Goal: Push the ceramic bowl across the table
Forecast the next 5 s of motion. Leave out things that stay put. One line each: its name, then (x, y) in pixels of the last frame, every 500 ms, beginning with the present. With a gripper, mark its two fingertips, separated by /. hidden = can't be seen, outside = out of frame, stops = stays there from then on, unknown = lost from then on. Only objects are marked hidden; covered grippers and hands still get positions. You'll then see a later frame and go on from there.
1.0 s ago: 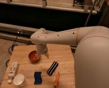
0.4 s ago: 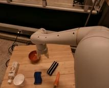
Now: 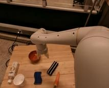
red-brown ceramic bowl: (35, 56) (35, 56) (35, 56) (35, 56) (35, 56) (35, 56) (35, 56) (35, 56) (36, 59) (38, 64) (41, 72)
blue sponge: (38, 78) (38, 78) (38, 78) (38, 78) (38, 78) (38, 78) (38, 78) (38, 78) (38, 78) (38, 79) (37, 84)
robot's right gripper: (38, 58)/(49, 57) (38, 58)/(49, 57) (38, 58)/(49, 57) (39, 54)/(49, 52) (36, 49)/(45, 47) (31, 47)/(39, 44) (29, 47)/(37, 44) (29, 51)/(37, 48) (30, 54)/(38, 51) (32, 61)/(41, 57) (34, 68)/(44, 65)

